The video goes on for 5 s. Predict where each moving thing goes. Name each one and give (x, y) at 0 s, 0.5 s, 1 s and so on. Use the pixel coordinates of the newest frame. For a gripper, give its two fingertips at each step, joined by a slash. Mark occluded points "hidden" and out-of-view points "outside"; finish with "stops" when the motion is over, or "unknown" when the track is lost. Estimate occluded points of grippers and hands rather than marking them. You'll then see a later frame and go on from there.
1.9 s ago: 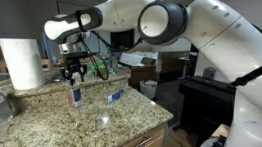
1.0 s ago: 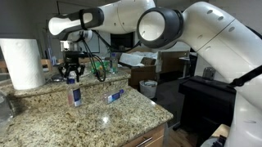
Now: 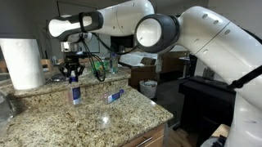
clear water bottle with blue cap: (75, 92) (96, 78) (117, 65) (134, 64) (148, 74) (157, 91) (160, 97) (154, 93) (152, 95) (153, 102) hidden
gripper: (77, 82)/(71, 83) (96, 68)/(91, 69) (119, 51)/(115, 51) (137, 53)/(133, 54) (150, 67)/(146, 67) (161, 84)/(157, 84) (164, 96)/(160, 94) (157, 90)/(153, 88) (154, 94)/(150, 92) (159, 100)/(155, 98) (161, 106)/(157, 103)

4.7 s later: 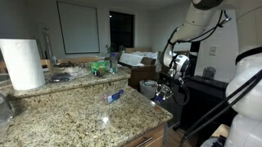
gripper: (161, 102)/(157, 99) (163, 107)/(159, 104) (163, 102)/(156, 99) (145, 83)/(135, 78) (127, 80)/(116, 77) (131, 87)/(120, 84) (130, 93)/(119, 91) (129, 93)/(120, 90) (127, 94)/(118, 90) (121, 91)/(113, 87) (120, 94)/(111, 91)

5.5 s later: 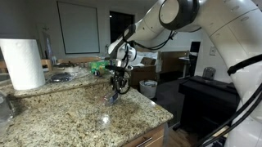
clear water bottle with blue cap: (111, 98) (108, 97) (108, 96) (107, 95) stops
gripper: (119, 92)/(114, 91) (117, 92)/(116, 92) (118, 93)/(116, 92) (120, 93)/(113, 91) (121, 88)/(112, 84) (124, 80)/(112, 78) (131, 83)/(118, 83) (127, 86)/(115, 88) (127, 93)/(116, 96) (124, 94)/(113, 95) (120, 94)/(110, 95)

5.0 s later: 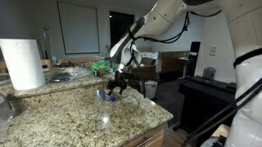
clear water bottle with blue cap: (105, 95) (105, 95) (105, 95) (105, 94) (103, 94) (109, 93) (118, 92) (123, 91) (124, 91) (126, 90) (132, 88)
gripper: (120, 94)/(110, 95) (120, 95)/(109, 97) (119, 97)/(109, 99) (116, 98)/(111, 98) (113, 99)/(108, 99) (123, 93)/(119, 94) (128, 87)/(124, 89) (137, 83)/(133, 86) (136, 81)/(133, 84) (134, 82)/(131, 85) (132, 74)/(128, 77)

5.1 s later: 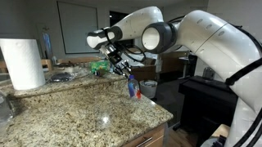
gripper: (132, 74)/(128, 77) (133, 77)/(129, 80) (131, 72)/(123, 76) (129, 58)/(118, 62) (130, 53)/(119, 54) (130, 52)/(118, 52) (130, 52)/(119, 52) (133, 50)/(122, 50) (149, 45)/(139, 46) (167, 54)/(158, 54) (171, 68)/(163, 66)

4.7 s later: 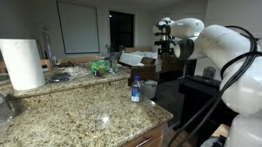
gripper: (170, 59)/(162, 59) (170, 72)/(163, 70) (167, 82)/(161, 80) (165, 84)/(159, 82) (168, 90)/(162, 89) (170, 93)/(163, 93) (169, 90)/(163, 90) (170, 95)/(164, 94) (176, 106)/(169, 105) (174, 106)/(166, 106) (169, 99)/(160, 100)

